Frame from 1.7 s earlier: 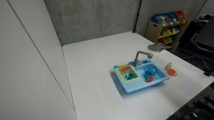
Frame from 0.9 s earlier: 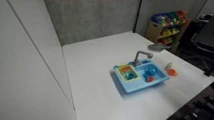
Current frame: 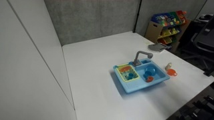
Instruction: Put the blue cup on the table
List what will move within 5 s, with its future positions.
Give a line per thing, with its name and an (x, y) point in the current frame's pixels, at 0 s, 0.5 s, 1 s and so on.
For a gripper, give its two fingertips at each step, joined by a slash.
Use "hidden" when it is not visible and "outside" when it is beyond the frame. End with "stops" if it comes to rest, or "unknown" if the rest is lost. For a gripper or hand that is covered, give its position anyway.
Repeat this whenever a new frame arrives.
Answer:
gripper: (213, 29)/(205, 35) (195, 38)/(188, 43) (185, 48)/(178, 53) (180, 53)/(173, 59) (180, 54)/(173, 59) (177, 58)/(170, 64) (167, 62)/(161, 67) (161, 62)/(155, 67) (155, 63)/(150, 68) (152, 63)/(147, 68) (152, 64)/(147, 68)

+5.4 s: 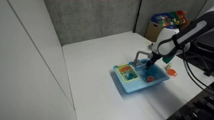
blue cup: (147, 75) (147, 75) (147, 75) (147, 75) (149, 74) (150, 72) (154, 69) (160, 65) (167, 64) (172, 64) (171, 67)
gripper: (152, 65)/(147, 69) (152, 67)/(147, 71) (155, 68)/(150, 72) (154, 69)/(150, 74) (153, 72)/(150, 74) (152, 72)/(151, 72) (154, 69)/(154, 69) (162, 65)/(162, 65) (170, 63)/(169, 63) (175, 64)/(175, 64) (173, 68)/(173, 68)

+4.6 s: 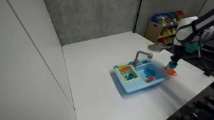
blue cup: (173, 65) (170, 67) (170, 69) (171, 68) (173, 68) (173, 70) (173, 73) (173, 75) (172, 77) stops
gripper: (175, 65)/(175, 65) (172, 68)/(172, 69) (172, 68)/(171, 69) (174, 68)/(173, 68) (175, 68)/(175, 68) (175, 70)/(175, 70) (176, 72)/(175, 72) (175, 74)/(175, 75) (174, 76)/(174, 76) (175, 76)/(173, 77) (179, 72)/(173, 75)

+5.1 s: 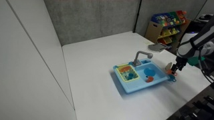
gripper: (180, 71)/(173, 74) (184, 67)/(176, 70) (186, 63)/(178, 66) (188, 60)/(180, 63) (192, 57)/(186, 61) (198, 56)/(193, 60) (204, 58)/(199, 63) (213, 58)/(208, 64) outside/(209, 62) outside/(209, 62) outside/(209, 60)

